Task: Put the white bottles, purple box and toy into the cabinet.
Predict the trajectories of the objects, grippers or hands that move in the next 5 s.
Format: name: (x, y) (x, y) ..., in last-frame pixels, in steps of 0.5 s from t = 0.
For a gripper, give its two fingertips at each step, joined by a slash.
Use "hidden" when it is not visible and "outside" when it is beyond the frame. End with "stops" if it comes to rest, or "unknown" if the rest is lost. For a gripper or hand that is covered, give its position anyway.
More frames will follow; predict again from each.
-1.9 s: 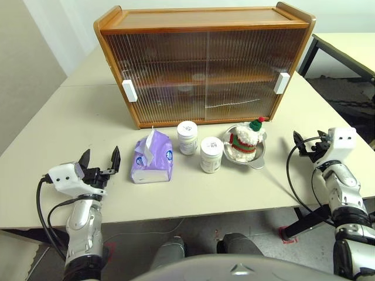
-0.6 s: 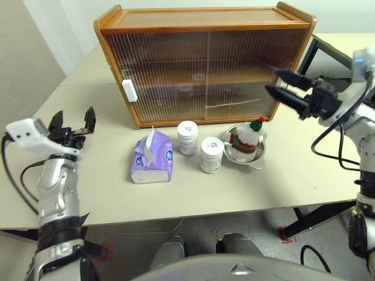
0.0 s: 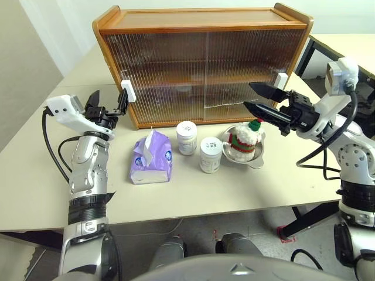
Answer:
ribbed glass sliding door with white handle: (164, 79) (164, 79) (165, 79) (166, 78) (172, 78) (197, 77) (220, 76) (217, 76) (219, 76) (221, 76) (226, 76)
left gripper: (99, 90)/(125, 88) (107, 91)/(115, 91) (113, 90)/(120, 90) (120, 89)/(124, 89) (128, 88)/(131, 88) (154, 83)/(157, 83) (184, 75)/(187, 75) (197, 75)/(200, 76) (190, 78)/(194, 78) (184, 81)/(187, 81) (184, 82)/(187, 82)

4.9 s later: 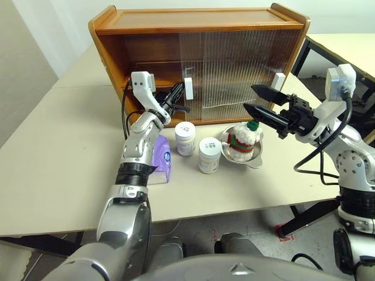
ribbed glass sliding door with white handle: (224, 76) (236, 75) (237, 75) (238, 75) (244, 76) (243, 75) stops
purple tissue pack: (150, 160) (151, 160) (151, 160) (152, 160) (155, 158) (154, 158) (153, 159) (153, 159) (156, 160) (162, 137) (163, 106)
left gripper: (182, 82)/(185, 83) (193, 81)/(196, 81) (184, 74)/(187, 75) (170, 69)/(173, 70) (130, 114)/(154, 119) (125, 139)/(149, 143) (127, 155)/(149, 161) (131, 160)/(151, 169) (137, 163)/(147, 167) (143, 140)/(146, 141) (142, 109)/(146, 111)
right gripper: (243, 104)/(251, 86) (244, 105)/(252, 87) (243, 104)/(251, 86) (242, 104)/(250, 85) (238, 106)/(244, 87) stops

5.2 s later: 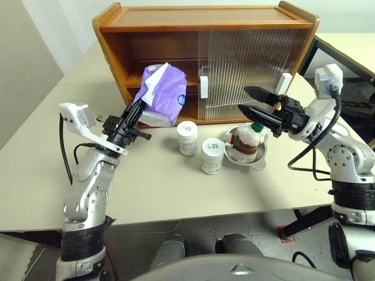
ribbed glass sliding door with white handle: (241, 74) (241, 74) (241, 74) (242, 74) (241, 74) (239, 74) (238, 73) (237, 74) (236, 73) (235, 73) (233, 73)
purple tissue pack: (162, 95) (154, 64) (161, 64) (164, 65) (164, 65) (162, 63) (161, 61) (157, 60) (155, 60) (153, 60) (151, 60)
left gripper: (141, 99)/(145, 101) (137, 67)/(140, 68) (147, 57)/(151, 57) (141, 43)/(164, 41) (152, 55)/(169, 53) (168, 83)/(171, 84) (167, 77)/(170, 78) (164, 68)/(168, 69) (167, 68)/(172, 72) (158, 108)/(173, 120) (163, 132)/(178, 147)

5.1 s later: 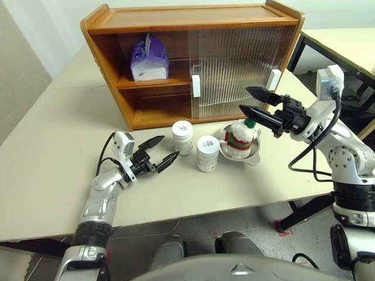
ribbed glass sliding door with white handle: (232, 73) (231, 73) (231, 73) (230, 73) (229, 73) (229, 73) (230, 72) (230, 72) (230, 72) (227, 72) (223, 71)
purple tissue pack: (150, 60) (149, 60) (148, 60) (148, 60) (146, 60) (146, 60) (147, 60) (148, 60) (148, 60) (144, 61) (140, 62)
white plastic bottle: (183, 138) (182, 138) (182, 138) (181, 138) (180, 137) (173, 126) (166, 114) (161, 108) (157, 102) (159, 102) (162, 102)
left gripper: (165, 136)/(179, 151) (170, 133)/(185, 148) (174, 130)/(189, 145) (175, 130)/(190, 146) (176, 133)/(190, 145) (168, 123)/(184, 132) (160, 114)/(176, 120) (154, 109)/(171, 112) (150, 104)/(167, 105) (151, 104)/(170, 105) (151, 104)/(173, 106)

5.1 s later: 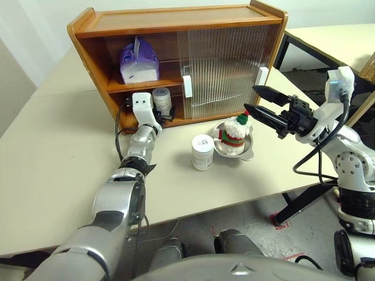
ribbed glass sliding door with white handle: (222, 71) (224, 72) (226, 72) (224, 72) (218, 71) (213, 71) (217, 71) (225, 71) (224, 70) (222, 70) (219, 70)
purple tissue pack: (139, 62) (142, 62) (144, 61) (142, 62) (134, 63) (128, 65) (132, 63) (141, 60) (139, 60) (137, 61) (134, 61)
white plastic bottle: (162, 102) (164, 102) (166, 102) (167, 102) (168, 101) (169, 101) (172, 100) (179, 98) (178, 98) (176, 99) (174, 99)
left gripper: (151, 104)/(174, 106) (152, 106)/(164, 107) (152, 104)/(156, 104) (152, 102)/(156, 102) (157, 101)/(161, 101) (157, 105)/(161, 105) (158, 120)/(165, 126) (174, 140)/(184, 160) (186, 142)/(194, 164) (195, 144)/(203, 167) (195, 145)/(203, 165)

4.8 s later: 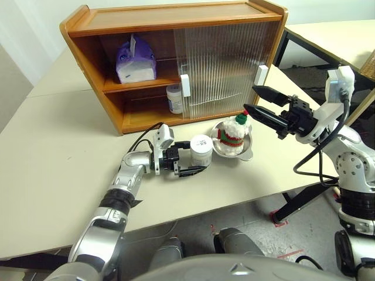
ribbed glass sliding door with white handle: (221, 70) (217, 70) (219, 70) (220, 70) (218, 70) (215, 70) (212, 70) (202, 70) (203, 70) (206, 70) (217, 71)
purple tissue pack: (136, 61) (132, 62) (134, 61) (135, 61) (133, 62) (130, 63) (126, 64) (115, 66) (116, 66) (120, 66) (133, 63)
white plastic bottle: (175, 99) (172, 100) (174, 99) (175, 99) (173, 99) (170, 99) (168, 100) (162, 101) (163, 101) (165, 100) (175, 99)
white plastic bottle: (201, 152) (193, 149) (166, 127) (149, 117) (145, 112) (145, 107) (146, 103) (143, 103) (138, 105) (140, 105) (150, 103)
left gripper: (199, 145)/(207, 167) (190, 145)/(198, 162) (163, 125)/(176, 136) (144, 116)/(160, 122) (139, 111)/(155, 115) (139, 107)/(155, 111) (138, 104)/(155, 106) (135, 104)/(153, 107) (124, 108)/(148, 109) (129, 109)/(154, 111) (161, 108)/(178, 112)
right gripper: (244, 105)/(253, 87) (244, 105)/(253, 87) (243, 105)/(251, 87) (243, 105)/(251, 87) (244, 106)/(253, 88) (247, 108)/(256, 90) (249, 110)/(259, 93) (250, 109)/(259, 91) (249, 108)/(259, 90) (249, 107)/(257, 89) (247, 107)/(255, 89)

